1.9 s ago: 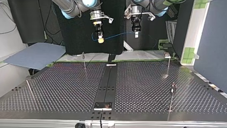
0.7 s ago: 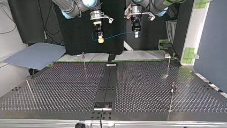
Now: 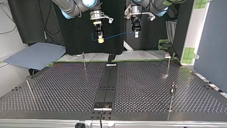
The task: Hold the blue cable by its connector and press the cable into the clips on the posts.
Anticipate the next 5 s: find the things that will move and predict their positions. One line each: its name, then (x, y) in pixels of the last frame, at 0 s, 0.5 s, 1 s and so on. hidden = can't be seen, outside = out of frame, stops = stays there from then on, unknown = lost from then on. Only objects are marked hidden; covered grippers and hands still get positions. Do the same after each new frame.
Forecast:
blue cable: (128, 33) (128, 33) (128, 33) (128, 33) (129, 32) (130, 31) (130, 31) (131, 31) (130, 34) (130, 38) (131, 41)
robot's left gripper: (137, 37) (137, 37) (137, 37) (137, 37) (137, 37) (137, 35) (137, 35) (139, 35) (136, 39) (136, 42) (143, 44)
robot's right gripper: (102, 41) (102, 41) (102, 41) (102, 40) (103, 37) (103, 37) (103, 37) (104, 40) (104, 42) (101, 45) (98, 51)

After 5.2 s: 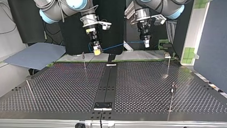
blue cable: (132, 42) (138, 48) (148, 52) (158, 57) (164, 62) (165, 66) (165, 69) (166, 71) (169, 75) (173, 78) (174, 83)
robot's left gripper: (147, 46) (154, 52) (164, 57) (178, 58) (187, 64) (183, 70) (181, 74) (181, 75) (185, 79) (188, 82) (190, 86)
robot's right gripper: (99, 52) (99, 57) (103, 61) (107, 68) (110, 71) (111, 73) (113, 74) (114, 76) (115, 80) (118, 83) (115, 85)

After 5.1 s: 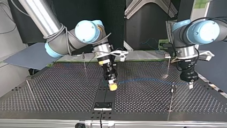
blue cable: (175, 84) (175, 84) (172, 84) (170, 91) (170, 91) (169, 91) (169, 90) (168, 89) stops
robot's left gripper: (191, 87) (192, 89) (192, 94) (192, 98) (191, 100) (189, 99) (188, 97) (187, 94) (184, 87) (179, 81) (176, 79)
robot's right gripper: (115, 85) (113, 86) (108, 88) (105, 90) (103, 94) (104, 93) (104, 93) (104, 93) (104, 93) stops

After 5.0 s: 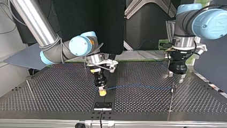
robot's left gripper: (176, 79) (181, 78) (175, 79) (176, 78) (176, 78) (175, 78) (165, 79) (163, 84) (162, 91) (158, 92) (161, 93)

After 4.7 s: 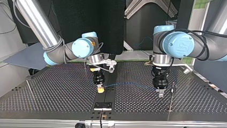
blue cable: (167, 88) (167, 88) (166, 86) (166, 84) (164, 83) (163, 81) (161, 80) (159, 78) (155, 77) (152, 75) (150, 72)
robot's left gripper: (160, 93) (160, 93) (152, 87) (143, 77) (138, 69) (132, 60) (129, 56) (123, 52) (118, 48) (112, 48) (105, 46)
robot's right gripper: (102, 88) (102, 87) (103, 84) (103, 74) (102, 69) (100, 64) (99, 58) (97, 47) (91, 41) (85, 38) (80, 42)

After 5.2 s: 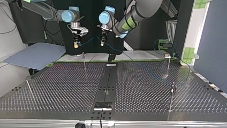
blue cable: (150, 71) (151, 64) (151, 62) (151, 62) (150, 61) (149, 62) (147, 63) (146, 63) stops
robot's left gripper: (102, 45) (99, 47) (97, 49) (98, 51) (99, 52) (98, 52) (96, 56) (95, 55) (94, 57) (94, 59) (92, 63)
robot's right gripper: (78, 45) (73, 46) (73, 45) (71, 47) (69, 49) (67, 52) (63, 55) (62, 56) (62, 57) (61, 58) (61, 61)

